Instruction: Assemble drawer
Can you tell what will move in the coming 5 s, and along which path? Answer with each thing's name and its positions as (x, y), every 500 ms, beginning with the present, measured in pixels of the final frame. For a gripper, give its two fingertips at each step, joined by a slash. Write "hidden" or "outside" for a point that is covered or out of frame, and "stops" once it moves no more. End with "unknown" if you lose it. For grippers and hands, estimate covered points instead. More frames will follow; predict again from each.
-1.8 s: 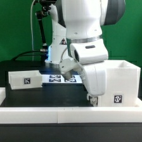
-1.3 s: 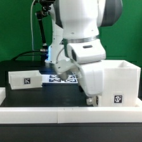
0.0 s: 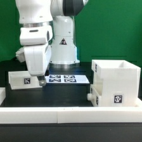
small white drawer with knob: (26, 80) (26, 80) (26, 80) (26, 80) (26, 80) (26, 80) (26, 80) (25, 80) (27, 80) (31, 80) (47, 76)
gripper: (43, 85)/(45, 77) (40, 85)/(49, 77) (31, 77)/(47, 72) (25, 71)/(44, 68) (24, 72)/(43, 69) (28, 74)/(46, 71) (27, 80)/(45, 77) (29, 82)/(42, 80) (35, 81)/(37, 80) (42, 80)/(43, 80) (59, 76)/(60, 75)

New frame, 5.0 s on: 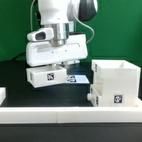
small white drawer with knob: (47, 76) (51, 75) (53, 79) (58, 81) (62, 81) (67, 82) (68, 83) (71, 82) (75, 82) (79, 84) (81, 85)
gripper: (59, 76)/(60, 75) (64, 74)/(65, 74) (60, 77)/(61, 77) (59, 79)/(59, 78) (56, 79)/(56, 78) (59, 80)/(59, 80) (60, 81)/(60, 81) (64, 80)/(64, 80) (66, 81)/(66, 81) (71, 82)/(71, 82) (75, 83)/(74, 82)

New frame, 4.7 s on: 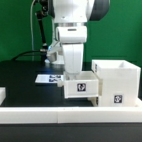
small white drawer with knob: (80, 85) (81, 85) (82, 85) (84, 85) (86, 84) (89, 84) (91, 84) stops
gripper: (72, 83)/(72, 82) (75, 83)/(75, 82) (77, 83)/(77, 82) (76, 82)/(76, 82) (76, 83)/(76, 83) (81, 82)/(81, 82) (83, 82)/(82, 82) (83, 79)/(81, 75) (83, 69)/(81, 64) (72, 72)/(69, 65) (66, 77)/(64, 70)

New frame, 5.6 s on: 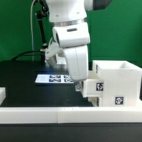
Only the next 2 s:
small white drawer with knob: (97, 84) (109, 84) (108, 84) (110, 84) (113, 84)
gripper: (78, 89)/(74, 79) (90, 88)/(86, 78) (88, 87)/(85, 78) (89, 86)/(85, 76) (97, 85)/(92, 76)

